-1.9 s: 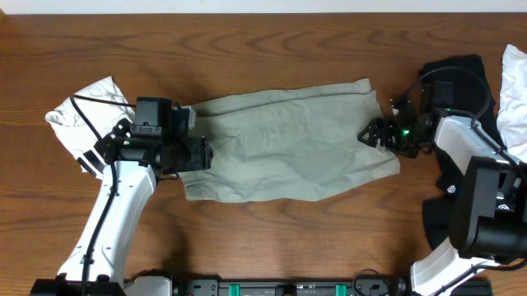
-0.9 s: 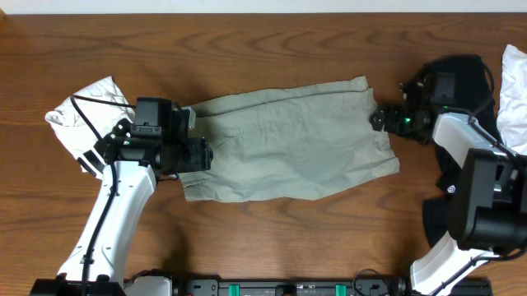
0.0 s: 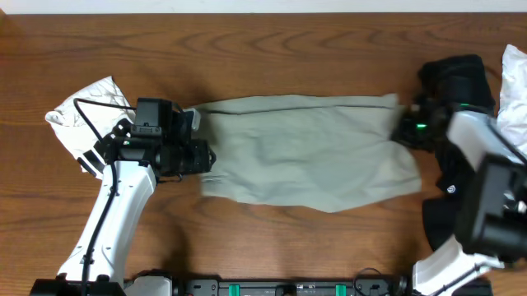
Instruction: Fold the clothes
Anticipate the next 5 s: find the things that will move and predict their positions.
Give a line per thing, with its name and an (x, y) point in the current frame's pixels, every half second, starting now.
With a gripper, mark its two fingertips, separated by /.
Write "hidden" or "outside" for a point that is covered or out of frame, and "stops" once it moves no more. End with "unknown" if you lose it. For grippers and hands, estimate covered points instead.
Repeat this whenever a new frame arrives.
khaki shorts: (307, 150) (368, 144) (327, 147) (308, 149) (295, 152) stops
robot's left gripper: (200, 159)/(215, 158) (203, 160)/(217, 158) (203, 161)/(217, 159) (203, 162)/(217, 160) (203, 162)/(217, 160) (202, 163)/(216, 161) (201, 163)/(216, 162) (200, 164)/(215, 162) (218, 155)/(232, 155) (277, 182)/(290, 187) (283, 203)/(297, 205)
robot's right gripper: (397, 135)/(397, 135) (430, 111)/(430, 111) (320, 115)/(320, 115) (268, 147)/(268, 147) (236, 164)/(242, 161) (260, 128)/(268, 123) (333, 123)/(338, 123) (279, 172)/(282, 170) (299, 110)/(304, 108) (319, 88)/(325, 87) (321, 114)/(329, 112)

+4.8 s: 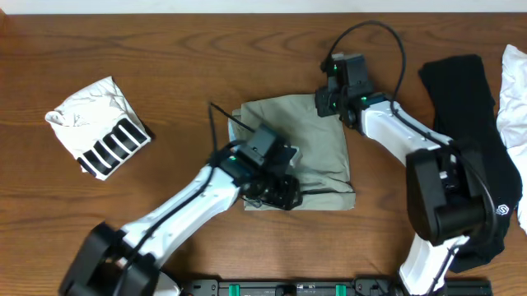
khaki shorts: (295, 154) (290, 150) (286, 146) (285, 147) (286, 147) (287, 145) (248, 137) (156, 113) (98, 109) (106, 129) (106, 129)
robot's left gripper: (289, 199)/(302, 203) (260, 185)/(275, 186) (243, 138)/(258, 133) (209, 169)/(236, 153) (227, 184)/(253, 169) (270, 165)/(278, 160) (231, 167)/(232, 166) (141, 114)/(143, 113) (85, 130)/(101, 121) (63, 184)/(88, 149) (125, 131)/(126, 130)
robot's right gripper: (320, 97)/(327, 96) (333, 138)/(337, 137) (335, 158)/(335, 158) (334, 158)/(334, 158) (332, 159)/(333, 159) (332, 159)/(332, 159) (345, 147)/(345, 147) (364, 140)/(366, 140) stops

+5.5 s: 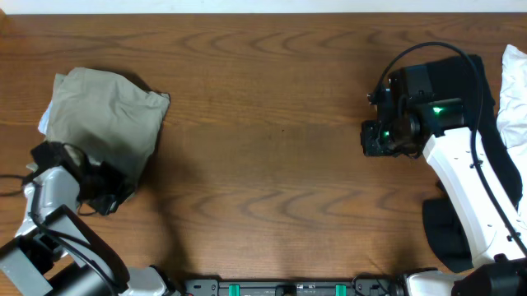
khaki shorts: (106, 129) (103, 131) (97, 132) (92, 125) (86, 118) stops
robot's left gripper: (133, 187)/(133, 186) (123, 192)/(126, 184) (105, 201)/(109, 180) (81, 182)/(82, 161) (80, 193)/(80, 174) (70, 205)/(70, 184) (52, 213)/(51, 180) (68, 159)/(84, 129) (194, 130)/(228, 129) (198, 114)/(239, 118) (167, 135)/(215, 142)
robot's right gripper: (364, 144)/(368, 144) (364, 145)/(368, 145) (365, 146)/(369, 146) (365, 150)/(369, 150) (365, 150)/(369, 150) (365, 149)/(370, 149) (364, 148)/(370, 148) (360, 138)/(371, 138) (343, 113)/(383, 114) (358, 102)/(398, 107) (377, 129)/(426, 130)

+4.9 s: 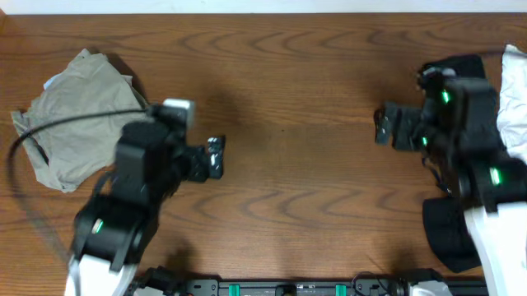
robot's left gripper: (176, 132)/(222, 139) (153, 143)/(203, 149) (153, 154)/(203, 160) (153, 154)/(203, 160) (153, 154)/(202, 160) (153, 154)/(202, 160) (153, 154)/(202, 160) (153, 154)/(202, 160) (153, 154)/(202, 160) (151, 158)/(200, 164) (132, 200)/(179, 195)
robot's right gripper: (376, 115)/(423, 118) (395, 175)/(446, 179) (396, 202)/(446, 207) (399, 204)/(449, 209) (427, 219)/(479, 230) (409, 177)/(456, 186) (392, 161)/(437, 166) (381, 165)/(426, 163) stops

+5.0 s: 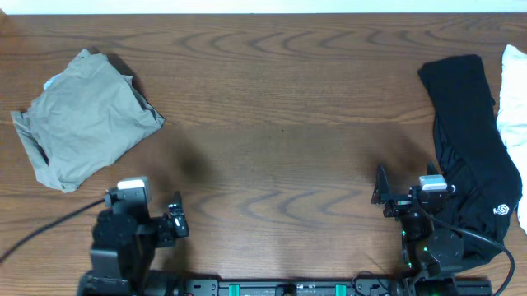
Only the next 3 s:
robot's left gripper: (132, 200)/(179, 195) (135, 184)/(178, 177) (129, 172)/(171, 164) stops

